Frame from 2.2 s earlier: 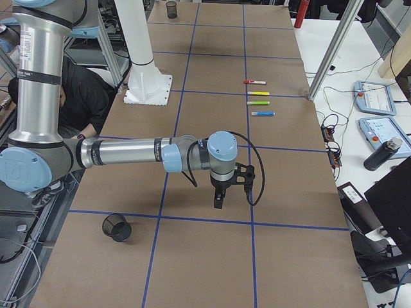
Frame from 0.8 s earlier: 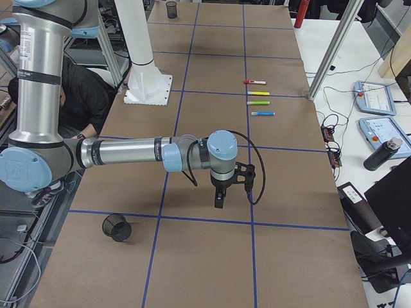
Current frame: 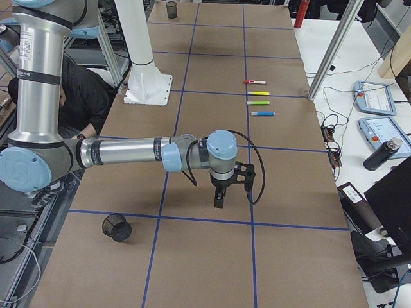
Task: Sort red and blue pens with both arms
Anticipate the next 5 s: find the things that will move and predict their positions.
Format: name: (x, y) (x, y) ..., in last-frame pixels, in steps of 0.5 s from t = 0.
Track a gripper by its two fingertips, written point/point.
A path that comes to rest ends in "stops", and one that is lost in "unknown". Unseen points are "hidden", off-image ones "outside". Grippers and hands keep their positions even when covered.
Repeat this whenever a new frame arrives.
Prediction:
robot's left gripper: outside/(231, 1) outside/(232, 0) outside/(239, 1) outside/(246, 5) (255, 11)/(253, 16) (259, 29)/(258, 36) (261, 48)/(261, 56) (256, 63)/(256, 70) (252, 71)/(252, 78) (251, 76)/(250, 83) (250, 79)/(249, 84)
robot's right gripper: (224, 183)/(220, 204) (225, 182)/(222, 203) (235, 172)/(233, 193) (242, 158)/(244, 178) (248, 154)/(252, 172) (250, 151)/(254, 168) (259, 130)/(263, 146) (263, 119)/(266, 134) (263, 115)/(265, 129) stops

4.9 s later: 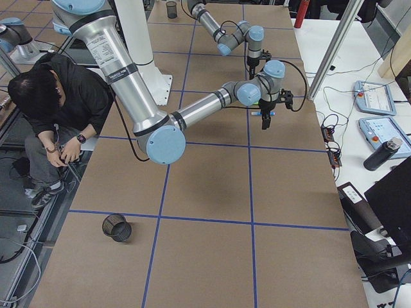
robot's left gripper: (250, 79)/(250, 84) (249, 80)/(249, 84) (249, 80)/(249, 84) (248, 81)/(248, 85) (248, 82)/(248, 85) (253, 78)/(253, 80) (262, 67)/(262, 68) (269, 56)/(269, 57) stops
robot's right gripper: (262, 115)/(264, 129) (263, 116)/(264, 130) (263, 116)/(264, 130) (263, 116)/(264, 130) (263, 117)/(264, 131) (263, 116)/(265, 130) (264, 109)/(266, 122) (264, 100)/(265, 111) (259, 107)/(261, 118) stops

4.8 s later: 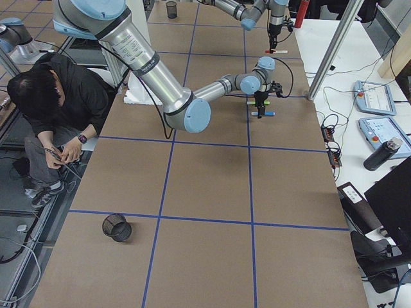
blue pen: (263, 114) (263, 114) (263, 114) (263, 114) (264, 114) (267, 119) (273, 126) (269, 146) (242, 176) (215, 202) (182, 206)
red and white pen: (277, 51) (277, 51) (276, 51) (276, 51) (275, 51) (275, 46) (274, 38) (267, 23) (253, 12) (240, 2) hidden
robot's left gripper: (269, 53)/(270, 54) (269, 53)/(270, 54) (269, 53)/(269, 54) (269, 53)/(269, 54) (268, 53)/(269, 54) (268, 53)/(268, 54) (269, 43)/(269, 44) (261, 25)/(261, 27) (244, 15)/(243, 17) (232, 3)/(232, 4) outside
robot's right gripper: (257, 108)/(259, 118) (257, 108)/(260, 119) (256, 109)/(259, 119) (255, 112)/(257, 118) (256, 115)/(256, 117) (261, 111)/(262, 113) (266, 122)/(267, 124) (263, 147)/(265, 149) (241, 180)/(243, 183) (206, 203)/(208, 206) (171, 220)/(172, 225)

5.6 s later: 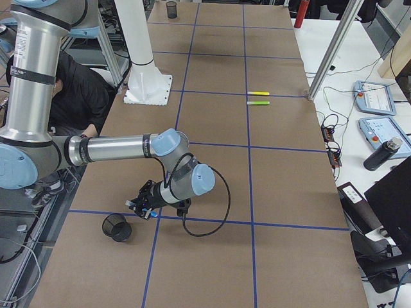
blue pen: (141, 209) (123, 208) (109, 208) (107, 213) (107, 218) (112, 221) (116, 224) stops
robot's right gripper: (133, 204)/(132, 208) (114, 197)/(112, 201) (105, 201)/(103, 205) (103, 206)/(100, 210) (99, 208)/(96, 212) (102, 213)/(96, 218) (110, 215)/(100, 225) (132, 228)/(118, 250) (158, 243)/(145, 266) (183, 247)/(172, 271) (209, 238)/(199, 261)

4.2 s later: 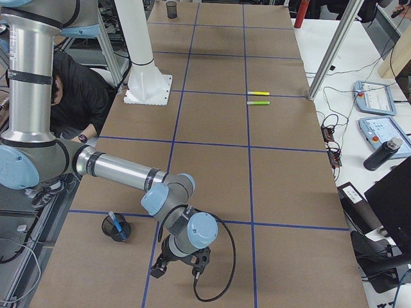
robot's right gripper: (169, 245)/(157, 269) (198, 245)/(187, 269) (213, 233)/(204, 256) (215, 229)/(206, 253) (216, 228)/(207, 252) (214, 229)/(205, 253) (214, 228)/(205, 252) (213, 229)/(204, 252) (215, 227)/(206, 250) (222, 216)/(215, 239) (227, 206)/(222, 230)

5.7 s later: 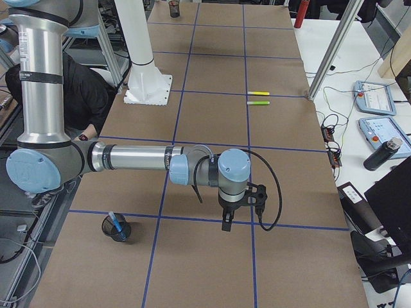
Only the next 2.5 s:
robot's right gripper: (231, 202)/(228, 225) (236, 194)/(233, 216) (236, 187)/(232, 209) stops

